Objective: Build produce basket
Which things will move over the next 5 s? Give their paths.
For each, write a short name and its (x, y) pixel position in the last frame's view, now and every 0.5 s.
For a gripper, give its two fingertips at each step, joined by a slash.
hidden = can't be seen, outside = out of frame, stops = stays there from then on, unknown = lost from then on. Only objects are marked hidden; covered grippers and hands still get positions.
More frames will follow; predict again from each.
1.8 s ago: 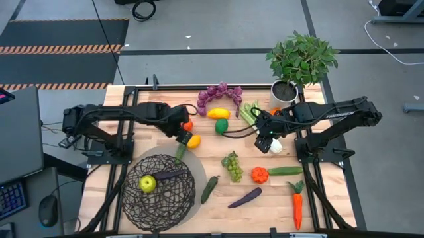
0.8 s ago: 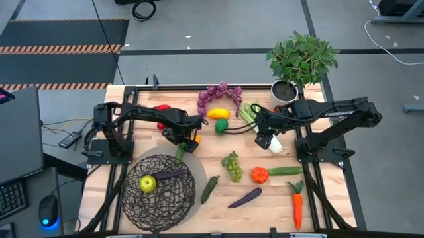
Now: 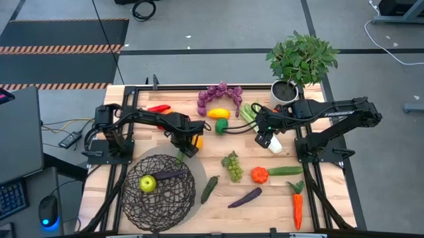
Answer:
light green cucumber: (182, 150) (193, 137) (183, 151) (174, 165) (166, 178) (164, 187) (164, 190) (165, 192) stops
yellow lemon: (195, 141) (204, 146) (204, 147) (204, 147) (204, 147) (204, 147) (204, 147) (204, 147) (204, 147) hidden hidden
robot's left gripper: (182, 148)/(185, 151) (195, 132)/(198, 137) (179, 158)/(181, 165) (155, 182)/(155, 189) (154, 173)/(155, 182) (154, 160)/(155, 173) (181, 136)/(186, 147) (195, 135)/(202, 142) (208, 154)/(214, 160) (214, 160)/(220, 166) (212, 160)/(217, 167)
robot's right gripper: (259, 132)/(263, 125) (258, 129)/(263, 123) (252, 127)/(257, 121) (249, 133)/(253, 126) (249, 135)/(255, 130) (237, 140)/(245, 136) (232, 159)/(245, 153) (233, 169)/(244, 160) (252, 158)/(262, 147) (268, 164)/(278, 155) (278, 177)/(285, 164)

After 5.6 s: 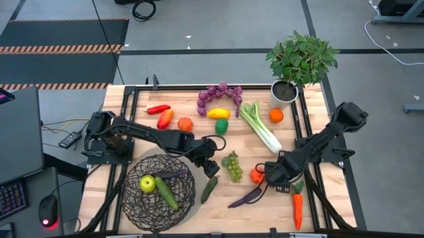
light green cucumber: hidden hidden hidden (256, 134) (249, 123) (242, 112) (240, 111) (229, 115) (204, 133) (176, 165) (173, 188)
robot's left gripper: (211, 165)/(217, 171) (211, 166)/(216, 172) (231, 146)/(234, 152) (237, 117)/(242, 121) (240, 118)/(245, 123) (239, 115)/(246, 123) (240, 117)/(244, 123) (232, 119)/(236, 124) (196, 144)/(199, 149) (167, 172)/(173, 177) (163, 181)/(174, 185)
robot's right gripper: (281, 182)/(282, 169) (283, 180)/(284, 174) (267, 159)/(269, 156) (253, 124)/(254, 122) (253, 106)/(255, 104) (241, 108)/(242, 107) (239, 111)/(241, 109) (250, 118)/(253, 114) (255, 127)/(259, 122) (260, 136)/(264, 130) (273, 148)/(275, 141)

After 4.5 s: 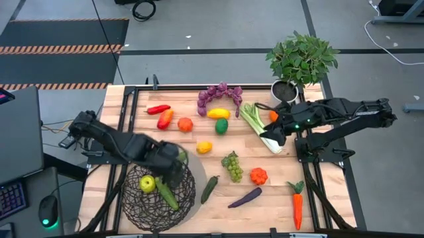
light green cucumber: (176, 165) (173, 188) stops
green grape bunch: (233, 167) (233, 167) (233, 167) (233, 167) (233, 167) (233, 167) (233, 167) (234, 169) (235, 171) (231, 169) (213, 162)
robot's left gripper: (167, 172)/(173, 177) (163, 181)/(174, 185) (177, 162)/(189, 167) (200, 133)/(208, 141) (212, 149)/(221, 156) (224, 156)/(232, 164) (228, 157)/(236, 164) (225, 159)/(233, 165) (228, 165)/(231, 167) (231, 163)/(232, 164) (200, 156)/(201, 157)
robot's right gripper: (260, 136)/(264, 130) (273, 148)/(275, 141) (281, 144)/(283, 136) (275, 151)/(280, 144) (273, 147)/(280, 144) (278, 149)/(285, 145) (279, 150)/(285, 145) (281, 151)/(286, 145) (280, 150)/(286, 144) (279, 146)/(285, 140) (277, 143)/(283, 137)

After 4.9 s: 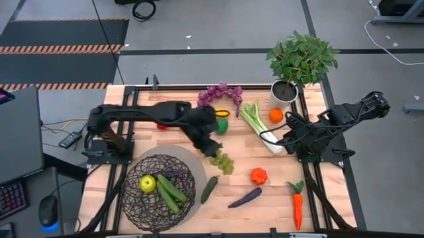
green grape bunch: (222, 161) (179, 167) (153, 186) (149, 198) stops
robot's left gripper: (213, 156)/(214, 157) (169, 160)/(171, 162) (168, 177)/(178, 182) (211, 164)/(217, 168) (227, 173)/(231, 179) (217, 170)/(220, 174) (221, 168)/(224, 172) (215, 174)/(220, 179) (209, 175)/(217, 183) (206, 179)/(215, 188) (207, 180)/(214, 186)
robot's right gripper: (277, 143)/(283, 137) (277, 144)/(282, 137) (277, 150)/(278, 141) (276, 150)/(277, 142) (276, 150)/(277, 141) (268, 149)/(269, 141) (266, 157)/(268, 150) (267, 156)/(268, 148) stops

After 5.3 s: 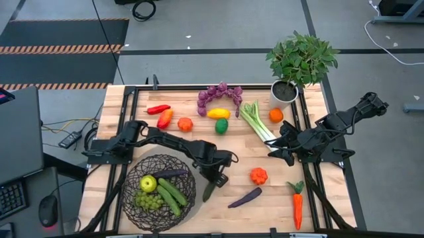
dark green cucumber: (211, 188) (218, 173) (197, 174) (180, 179) (169, 183) (158, 183) stops
robot's left gripper: (211, 181)/(215, 183) (224, 164)/(227, 167) (200, 166)/(203, 170) (181, 170)/(183, 174) (178, 171)/(183, 179) (198, 166)/(202, 177) (227, 167)/(229, 177) (235, 187)/(236, 198) (238, 187)/(239, 198) (238, 194)/(239, 205) (239, 190)/(241, 202)
robot's right gripper: (268, 155)/(270, 147) (269, 155)/(271, 147) (270, 152)/(272, 145) (270, 153)/(273, 146) (273, 159)/(275, 153) (268, 159)/(271, 154) (265, 166)/(268, 163) (262, 166)/(266, 163) (265, 174)/(269, 171) (268, 178)/(271, 172) (272, 181)/(274, 175)

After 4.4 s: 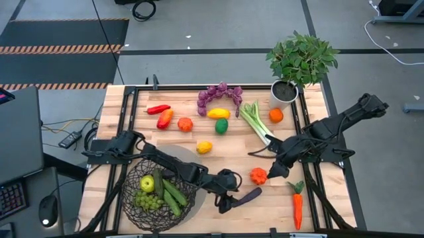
purple eggplant: (246, 198) (246, 198) (246, 198) (246, 198) (246, 198) (246, 198) (246, 198) (244, 194) (242, 185) (239, 163) (237, 159)
small orange pumpkin: (258, 176) (258, 176) (258, 176) (258, 176) (258, 176) hidden (262, 171) (264, 170) stops
robot's left gripper: (238, 192)/(239, 203) (240, 190)/(241, 202) (238, 194)/(239, 206) (239, 194)/(240, 205) (227, 188)/(227, 197) (225, 182)/(226, 190) (219, 188)/(221, 195) (216, 188)/(218, 196) (221, 176)/(223, 184) (229, 153)/(232, 167) (226, 154)/(228, 169)
robot's right gripper: (268, 178)/(270, 173) (271, 181)/(273, 175) (272, 181)/(274, 175) (269, 181)/(270, 175) (263, 192)/(260, 182) (257, 201)/(252, 187) (255, 200)/(251, 188) (255, 196)/(254, 190) (254, 183)/(253, 177) (251, 166)/(251, 161) (243, 164)/(243, 159)

